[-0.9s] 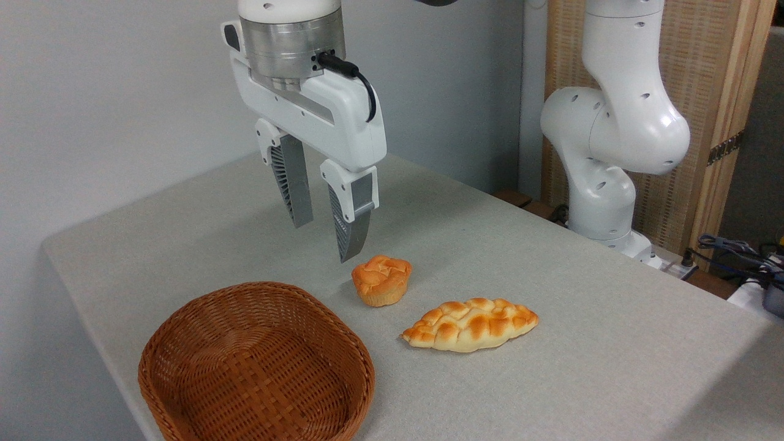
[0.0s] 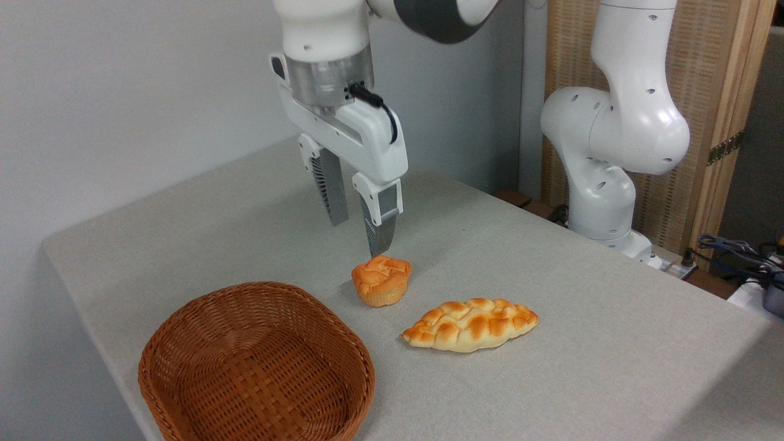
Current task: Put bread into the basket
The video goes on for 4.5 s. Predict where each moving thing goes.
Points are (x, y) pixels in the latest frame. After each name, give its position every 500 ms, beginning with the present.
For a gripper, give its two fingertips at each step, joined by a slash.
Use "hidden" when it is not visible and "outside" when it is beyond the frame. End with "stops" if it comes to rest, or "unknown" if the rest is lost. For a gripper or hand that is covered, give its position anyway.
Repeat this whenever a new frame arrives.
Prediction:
round orange muffin bread: (381, 281) (383, 281) (385, 282) (380, 276) (342, 258) (261, 293) (237, 301) (230, 322) (227, 338) (227, 338)
robot gripper: (337, 224)/(376, 256) (355, 260)/(378, 281) (371, 285)/(380, 298) (368, 279)/(374, 291) (331, 261)/(334, 272) (250, 294)/(251, 307) (220, 294)/(228, 315) (205, 273)/(223, 302) (233, 231)/(264, 261) (289, 187)/(328, 213)

